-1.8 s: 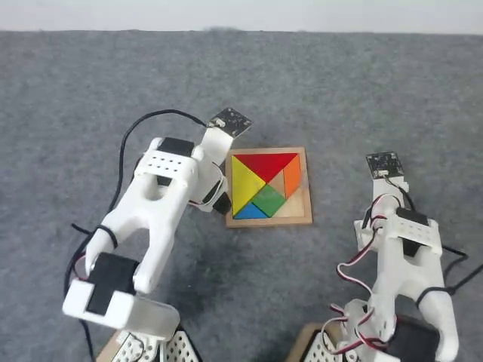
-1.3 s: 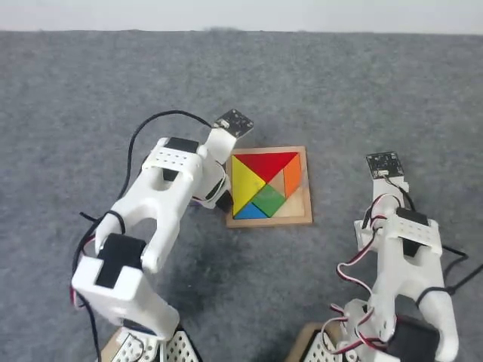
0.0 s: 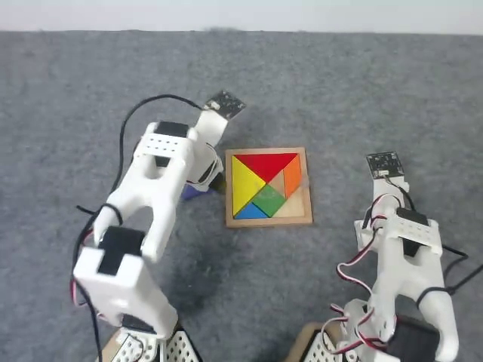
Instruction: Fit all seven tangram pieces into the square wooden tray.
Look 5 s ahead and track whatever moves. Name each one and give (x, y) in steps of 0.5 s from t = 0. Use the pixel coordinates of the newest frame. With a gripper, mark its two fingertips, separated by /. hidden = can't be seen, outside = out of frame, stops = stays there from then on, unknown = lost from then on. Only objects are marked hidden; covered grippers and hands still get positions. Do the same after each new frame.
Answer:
left gripper: (195, 175)/(223, 192) (183, 179)/(209, 197) (184, 174)/(210, 189) (193, 177)/(221, 193) (184, 177)/(210, 193) (184, 172)/(199, 182) (225, 160)/(237, 168) (197, 161)/(216, 174) (187, 175)/(210, 191) (184, 185)/(206, 201) (186, 183)/(201, 195)

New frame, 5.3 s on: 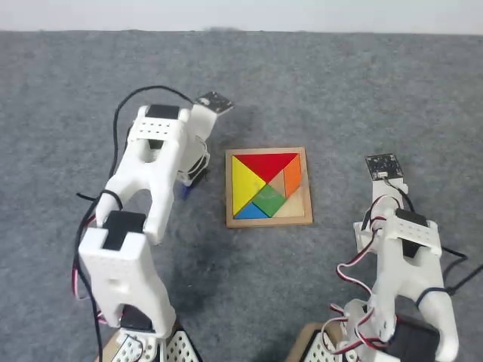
purple triangle tangram piece: (186, 183) (195, 173) (268, 188) (278, 197) (283, 201) (286, 203) (292, 205) (292, 203) (290, 200) stops
left gripper: (183, 176)/(195, 186) (193, 167)/(205, 176) (266, 183)/(278, 192) (277, 190)/(289, 200) (280, 193)/(292, 203) (284, 196)/(296, 206) (290, 199)/(302, 209) (288, 198)/(302, 210) (285, 196)/(300, 210) (287, 191)/(302, 204) (291, 186)/(304, 197)

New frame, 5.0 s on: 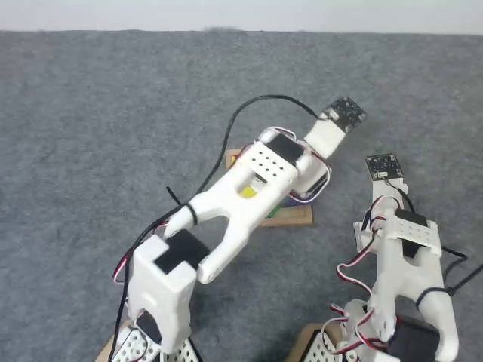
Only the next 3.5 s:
left gripper: (291, 186)/(304, 197) (288, 188)/(302, 199) (286, 190)/(299, 201) (236, 183)/(251, 195) (168, 198)/(182, 202) (167, 208)/(181, 213) (166, 219)/(180, 224) (166, 228)/(180, 232)
right gripper: (369, 221)/(381, 220) (369, 221)/(381, 220) (369, 221)/(381, 220) (369, 222)/(381, 221) (371, 221)/(383, 220) (367, 231)/(379, 230) (363, 242)/(375, 241) (360, 250)/(372, 249)

